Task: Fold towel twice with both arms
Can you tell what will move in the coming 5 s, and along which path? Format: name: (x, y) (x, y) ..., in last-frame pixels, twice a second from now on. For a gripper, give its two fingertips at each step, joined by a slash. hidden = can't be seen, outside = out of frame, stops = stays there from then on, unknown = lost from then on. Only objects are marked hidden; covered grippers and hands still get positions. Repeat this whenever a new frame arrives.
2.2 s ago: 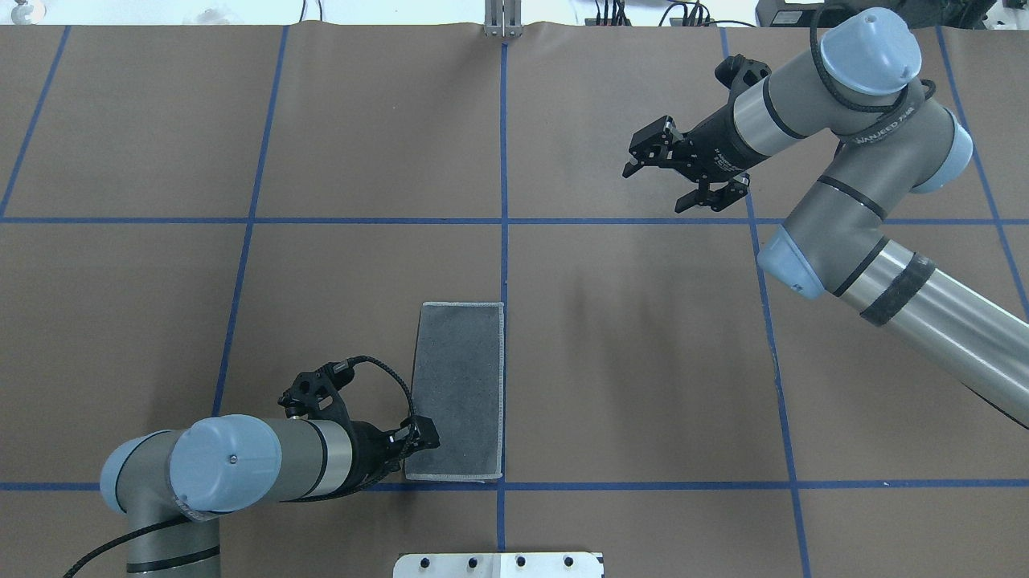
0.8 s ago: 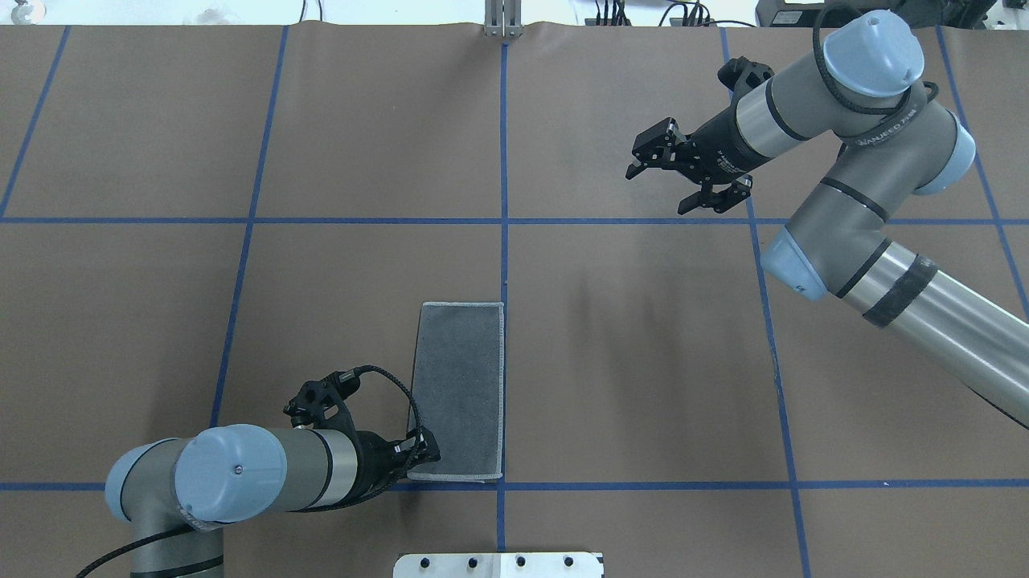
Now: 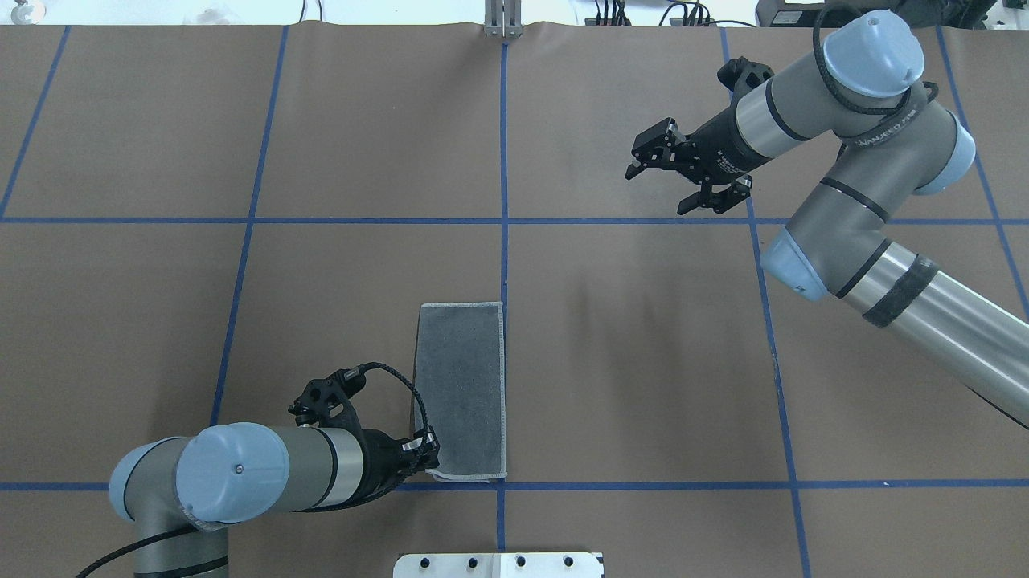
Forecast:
gray towel with pink inner side: (461, 390) (466, 390) (468, 361) (469, 329) (471, 313) (470, 306) (462, 300) stops
robot's left gripper: (434, 461)/(435, 460) (460, 445)/(461, 444) (460, 380)/(461, 380) (464, 328)/(465, 327) (475, 293)/(476, 292) (474, 270)/(474, 269) (457, 263)/(458, 262) (446, 267)/(446, 266) (444, 271)/(446, 264) (434, 284)/(451, 238) (434, 278)/(453, 226)

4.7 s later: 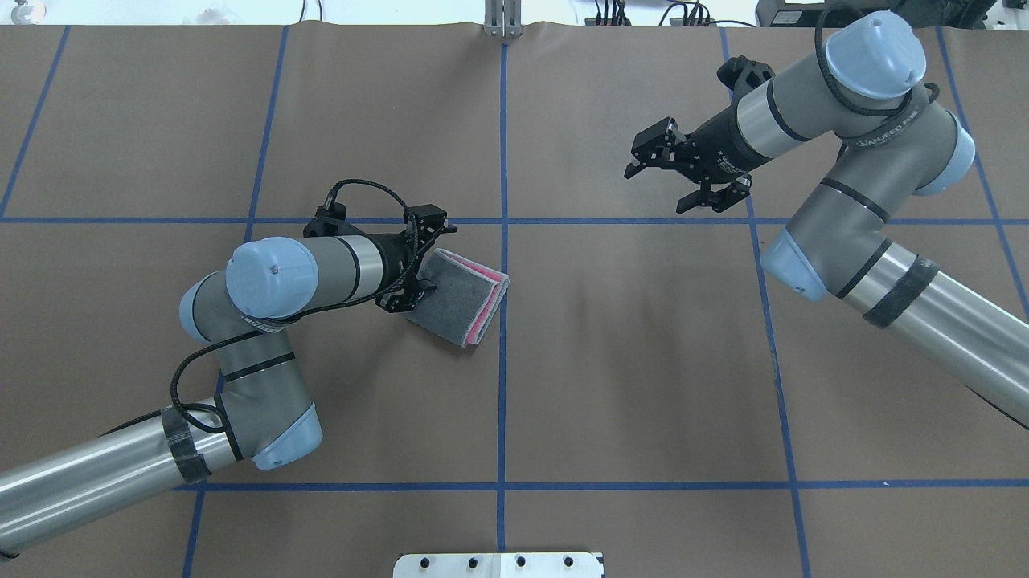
robot's left gripper: (434, 282)/(453, 231) (431, 273)/(449, 221) (446, 261)/(465, 210) (445, 234)/(463, 181) (412, 171)/(433, 116) (304, 122)/(349, 82) (132, 111)/(204, 110) outside/(27, 129) outside outside outside
robot's right gripper: (627, 176)/(675, 207) (628, 176)/(676, 208) (630, 177)/(677, 209) (631, 179)/(679, 210) (636, 169)/(684, 200) (698, 134)/(748, 159) (820, 115)/(881, 117) (921, 90)/(985, 90) (951, 120)/(1015, 116) (1023, 135)/outside outside

